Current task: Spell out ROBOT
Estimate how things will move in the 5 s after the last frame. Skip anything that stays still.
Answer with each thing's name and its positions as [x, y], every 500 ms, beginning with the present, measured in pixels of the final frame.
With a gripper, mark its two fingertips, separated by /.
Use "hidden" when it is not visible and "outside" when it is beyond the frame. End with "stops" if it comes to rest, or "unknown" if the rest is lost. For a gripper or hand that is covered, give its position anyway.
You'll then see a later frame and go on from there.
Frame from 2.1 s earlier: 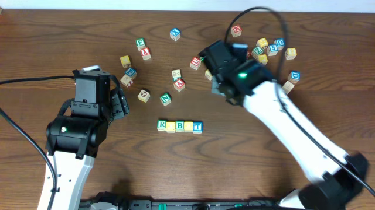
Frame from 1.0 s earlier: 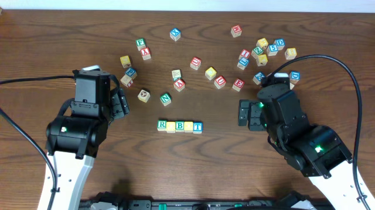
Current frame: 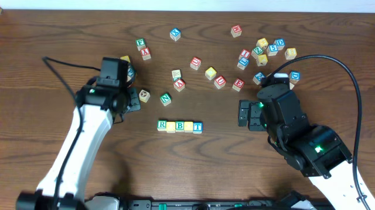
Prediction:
robot's left gripper: [126, 101]/[127, 101] [153, 107]/[154, 107] [154, 112]/[155, 112] [157, 113]/[157, 114] [161, 114]/[162, 114] [160, 117]/[161, 117] [160, 118]/[161, 118] [160, 118]/[161, 118] [160, 118]/[161, 119] [159, 113]/[160, 113] [160, 112]/[161, 112]

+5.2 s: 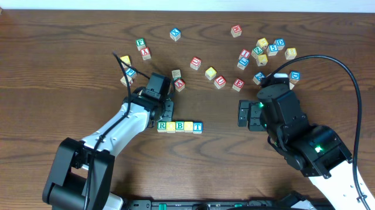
robot's left gripper: [162, 110]/[163, 110] [174, 110]/[174, 110] [181, 115]/[182, 116] [180, 117]/[181, 118] [180, 118]/[181, 118] [180, 118]/[181, 118] [180, 117]/[181, 117] [163, 107]/[163, 107] [144, 120]/[145, 120] [149, 123]/[150, 123] [154, 125]/[155, 125]

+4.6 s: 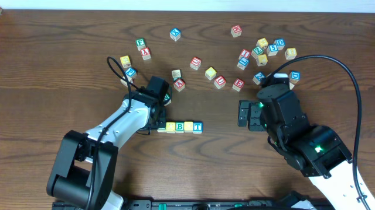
green R block: [162, 127] [163, 127] [166, 128] [168, 128] [169, 128] [170, 128] stops
yellow O block: [171, 127] [172, 127] [175, 128] [177, 128] [178, 129] [180, 129] stops
green B block: [180, 127] [180, 127] [184, 127] [186, 128] [187, 128] [188, 128] stops
yellow O block: [189, 127] [189, 127] [193, 127] [194, 127] [195, 127] [197, 127] stops
blue T block: [197, 128] [199, 128] [201, 128] [204, 128] [205, 128] [207, 128] stops
robot's left gripper: [151, 123]/[152, 123] [155, 125]/[156, 125] [159, 126]/[160, 126] [161, 126]/[162, 126] [162, 126]/[163, 126] [164, 127]/[165, 127] [166, 127]/[167, 127] [164, 127]/[164, 127] [156, 117]/[157, 117] [169, 98]/[169, 98] [185, 104]/[186, 104]

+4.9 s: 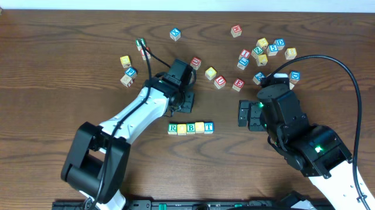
robot's left gripper: [184, 103]/[184, 103] [195, 106]/[195, 107] [199, 108]/[200, 108] [203, 111]/[204, 111] [202, 112]/[203, 112] [200, 115]/[201, 116] [199, 117]/[200, 117] [199, 117]/[200, 117] [199, 119]/[200, 119] [199, 119]/[200, 119] [194, 106]/[195, 106]

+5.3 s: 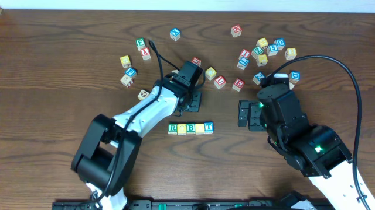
robot's left gripper: [190, 103]/[190, 103] [168, 107]/[169, 107] [157, 119]/[157, 119] [161, 126]/[161, 126] [165, 128]/[166, 128] [167, 126]/[168, 126] [167, 126]/[167, 126] [166, 127]/[166, 127] [161, 126]/[162, 126] [161, 127]/[161, 127] [165, 129]/[166, 129]

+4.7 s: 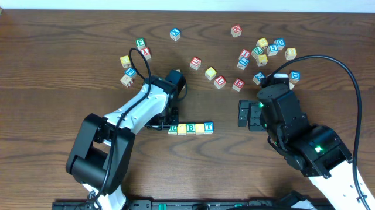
robot's left gripper: [161, 128]/[162, 128] [166, 130]/[167, 130] [165, 129]/[166, 129] [145, 117]/[146, 117] [107, 108]/[142, 105] [84, 132]/[122, 133] [83, 150]/[119, 150] [89, 122]/[118, 119] [84, 116]/[109, 109] [90, 125]/[115, 115] [91, 125]/[116, 115]

